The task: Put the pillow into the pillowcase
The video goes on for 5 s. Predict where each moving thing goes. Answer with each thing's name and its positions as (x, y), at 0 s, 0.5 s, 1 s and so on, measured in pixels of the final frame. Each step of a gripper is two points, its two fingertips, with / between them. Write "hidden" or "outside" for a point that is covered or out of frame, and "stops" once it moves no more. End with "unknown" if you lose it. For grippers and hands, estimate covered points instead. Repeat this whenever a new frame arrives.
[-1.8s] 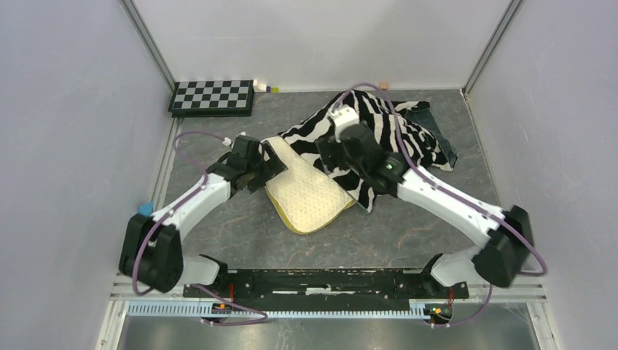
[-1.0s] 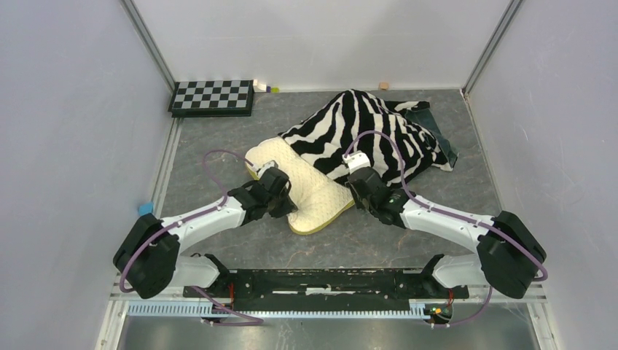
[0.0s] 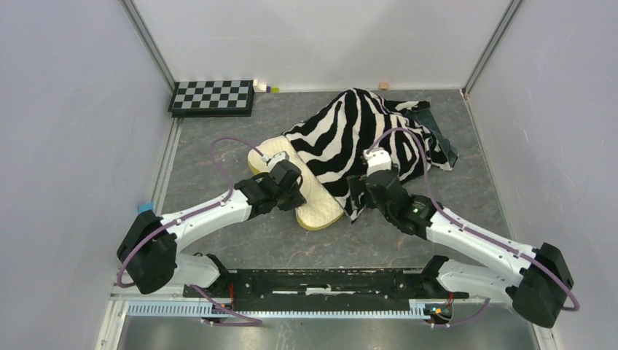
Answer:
white and yellow pillow: (310, 172) (310, 172) (310, 173) (311, 179) (330, 198) (328, 174) (318, 196) (322, 197) (322, 193) (312, 189) (306, 188)
zebra and grey pillowcase: (367, 145) (366, 146) (366, 146) (365, 149) (406, 154) (392, 151) (383, 158) (388, 158) (388, 158) (377, 149) (367, 144)
robot's left gripper: (304, 201)/(304, 201) (302, 200)/(302, 200) (301, 202)/(301, 202) (303, 204)/(303, 204) (304, 198)/(316, 196) (263, 153)/(285, 138) (242, 168)/(264, 153) (259, 209)/(278, 194) (276, 197)/(277, 196) (288, 175)/(288, 175) (271, 182)/(271, 182)
robot's right gripper: (352, 193)/(379, 185) (386, 176)/(409, 182) (384, 162)/(402, 171) (397, 163)/(397, 163) (420, 120)/(420, 120) (337, 108)/(353, 108) (345, 99)/(373, 93) (331, 149)/(352, 133) (352, 130)/(353, 130) (299, 149)/(299, 149) (321, 155)/(345, 140)

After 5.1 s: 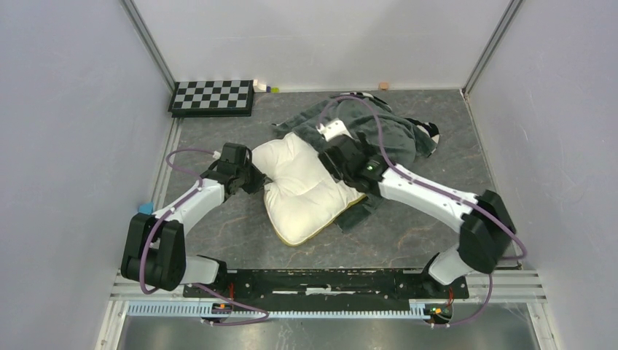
white and yellow pillow: (305, 189) (299, 189) (299, 182) (288, 165) (291, 169) (295, 183) (290, 182) (286, 180) (283, 176) (282, 180) (278, 178)
zebra and grey pillowcase: (364, 143) (364, 143) (363, 140) (373, 146) (368, 135) (373, 145) (367, 156) (363, 160) (361, 159) (353, 157) (356, 158)
robot's left gripper: (270, 182)/(271, 181) (257, 200)/(276, 183) (279, 203)/(284, 200) (273, 168)/(273, 168) (273, 161)/(273, 161) (280, 184)/(280, 184) (278, 185)/(278, 185) (269, 188)/(269, 188) (267, 179)/(267, 179) stops
robot's right gripper: (341, 166)/(365, 152) (364, 199)/(388, 186) (359, 172)/(359, 172) (337, 169)/(337, 169) (301, 148)/(301, 148) (292, 158)/(292, 158) (308, 191)/(326, 179) (379, 159)/(407, 155) (383, 163)/(386, 162) (369, 128)/(369, 128) (356, 148)/(356, 148)

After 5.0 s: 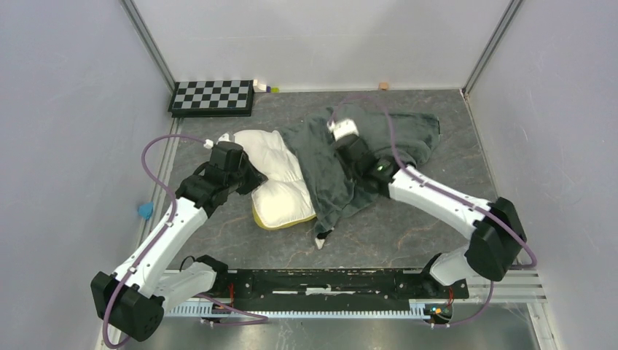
white and yellow pillow: (278, 178) (281, 183) (284, 188) (286, 188) (286, 191) (284, 192) (286, 190) (294, 190) (298, 191) (298, 188) (296, 173)
zebra and grey pillowcase: (356, 159) (366, 160) (370, 158) (370, 159) (371, 162) (369, 163) (368, 163) (373, 161) (380, 164) stops
robot's left gripper: (266, 178)/(266, 178) (267, 200)/(267, 200) (268, 200)/(268, 200) (276, 192)/(276, 192) (250, 191)/(269, 175) (248, 176)/(264, 161) (264, 167)/(264, 167) (280, 163)/(280, 163) (280, 163)/(280, 163) (281, 162)/(281, 162) (274, 150)/(282, 144)
robot's right gripper: (354, 163)/(354, 163) (330, 178)/(349, 169) (318, 196)/(326, 190) (292, 198)/(292, 198) (294, 157)/(316, 143) (281, 149)/(300, 135) (294, 142)/(296, 141) (285, 140)/(285, 140) (287, 177)/(308, 160) (294, 193)/(312, 175) (299, 170)/(299, 170)

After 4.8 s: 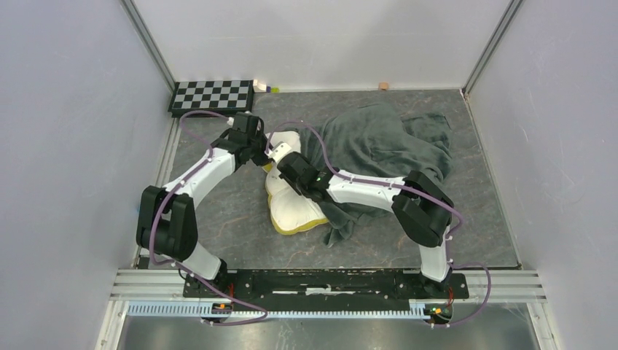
white and yellow pillow: (296, 184) (295, 148) (311, 118) (310, 115) (309, 122) (296, 148) (297, 145) (311, 97) (329, 67) (356, 75) (366, 68)
zebra and grey pillowcase: (378, 161) (383, 161) (376, 163) (373, 167) (376, 169) (374, 170) (374, 170) (316, 144) (293, 130) (345, 142) (343, 136)
robot's left gripper: (280, 157)/(281, 156) (239, 117)/(258, 99) (255, 156)/(268, 137) (290, 171)/(304, 153) (313, 160)/(313, 160) (302, 152)/(302, 152) (301, 147)/(301, 147) (294, 83)/(294, 83) (298, 64)/(298, 64) (329, 66)/(329, 66) (321, 47)/(321, 47)
robot's right gripper: (301, 178)/(301, 178) (310, 137)/(310, 137) (330, 108)/(330, 108) (331, 107)/(331, 107) (334, 116)/(335, 116) (317, 154)/(339, 143) (332, 153)/(339, 150) (352, 78)/(352, 78) (370, 40)/(370, 40) (391, 34)/(391, 34) (386, 56)/(386, 56)

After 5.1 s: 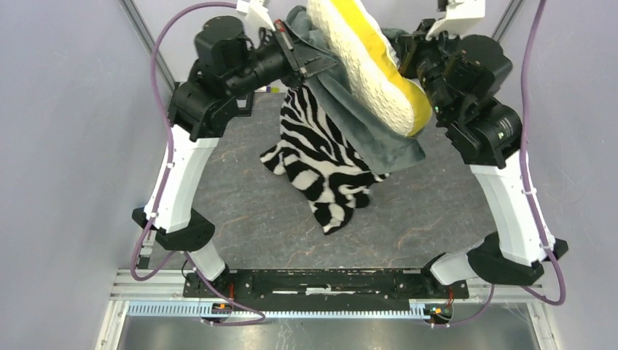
white and yellow pillow: (367, 64) (379, 70) (357, 75) (359, 70) (352, 62) (373, 60) (387, 63) (406, 60) (320, 107) (332, 162) (316, 180)
zebra and grey pillowcase: (337, 132) (356, 135) (344, 127) (339, 114) (347, 102) (375, 104) (377, 104) (404, 105) (348, 148) (367, 173) (354, 170)
robot's left gripper: (335, 56)/(335, 56) (343, 45)/(343, 45) (342, 37)/(342, 37) (330, 22)/(330, 22) (317, 8)/(317, 8) (319, 1)/(319, 1) outside (342, 23)/(342, 23) (267, 64)/(267, 64) (325, 147)/(325, 147) (254, 193)/(257, 191)
robot's right gripper: (400, 35)/(400, 35) (410, 35)/(410, 35) (401, 38)/(401, 38) (410, 38)/(410, 38) (426, 27)/(426, 27) (451, 19)/(451, 19) (430, 29)/(430, 29) (482, 20)/(482, 20) (346, 83)/(346, 83) (343, 115)/(343, 115) (318, 186)/(318, 186)

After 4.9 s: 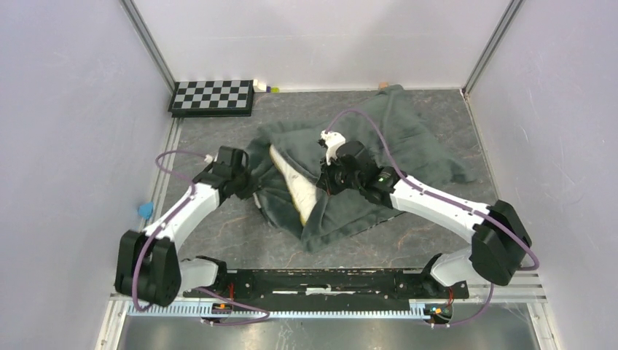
white and yellow pillow: (317, 179) (307, 191) (310, 191) (312, 191) (323, 177) (323, 177) (323, 175) (323, 175) (325, 174) (325, 183) (323, 187)
zebra and grey pillowcase: (355, 169) (346, 177) (345, 178) (344, 179) (355, 171) (356, 171) (357, 171) (357, 171) (362, 170) (361, 174) (359, 176)
robot's left gripper: (261, 188)/(262, 187) (237, 183)/(251, 171) (228, 192)/(243, 175) (241, 186)/(245, 181) (238, 163)/(240, 160) (266, 169)/(273, 164) (290, 182)/(299, 176) (296, 181)/(299, 179) (285, 172)/(285, 172) (268, 176)/(268, 176) (272, 189)/(272, 189)
robot's right gripper: (318, 183)/(318, 183) (292, 181)/(292, 181) (263, 185)/(279, 164) (275, 183)/(284, 168) (305, 148)/(305, 148) (301, 153)/(301, 153) (300, 149)/(300, 149) (301, 150)/(301, 149) (314, 145)/(314, 145) (310, 160)/(311, 160) (307, 167)/(307, 167)

